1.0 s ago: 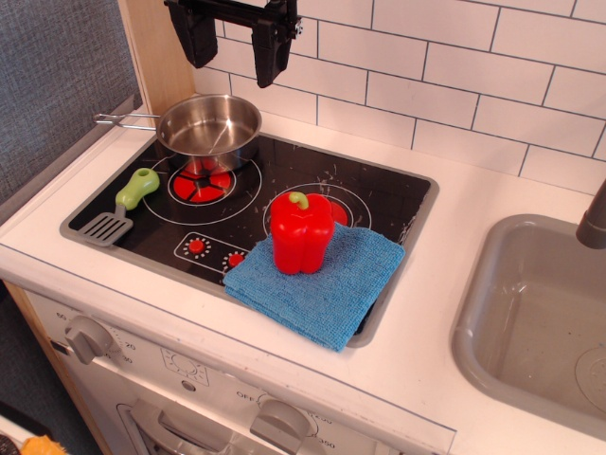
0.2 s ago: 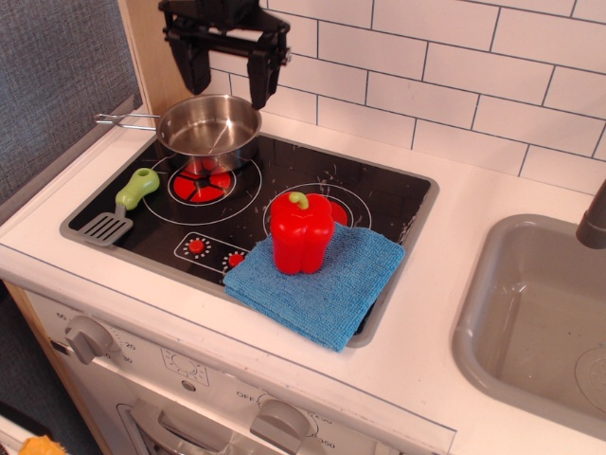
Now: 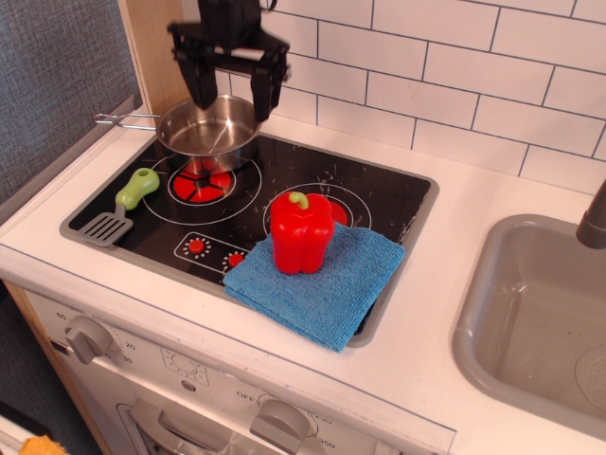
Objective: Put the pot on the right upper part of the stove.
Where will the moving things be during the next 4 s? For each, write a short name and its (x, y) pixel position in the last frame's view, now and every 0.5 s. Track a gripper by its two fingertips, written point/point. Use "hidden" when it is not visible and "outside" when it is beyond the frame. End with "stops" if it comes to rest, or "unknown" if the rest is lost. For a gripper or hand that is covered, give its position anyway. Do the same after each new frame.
small steel pot: (207, 133) (198, 133) (187, 132) (210, 101) (291, 96) (335, 149) (343, 167) (342, 169) (348, 173)
black robot gripper: (205, 107)/(261, 121) (206, 149)/(251, 156) (223, 157)/(235, 163) (255, 110)/(268, 116) (330, 108)/(342, 113) (370, 172)/(381, 177) (376, 193)/(386, 200) (353, 175)/(383, 189) (302, 114)/(363, 135)

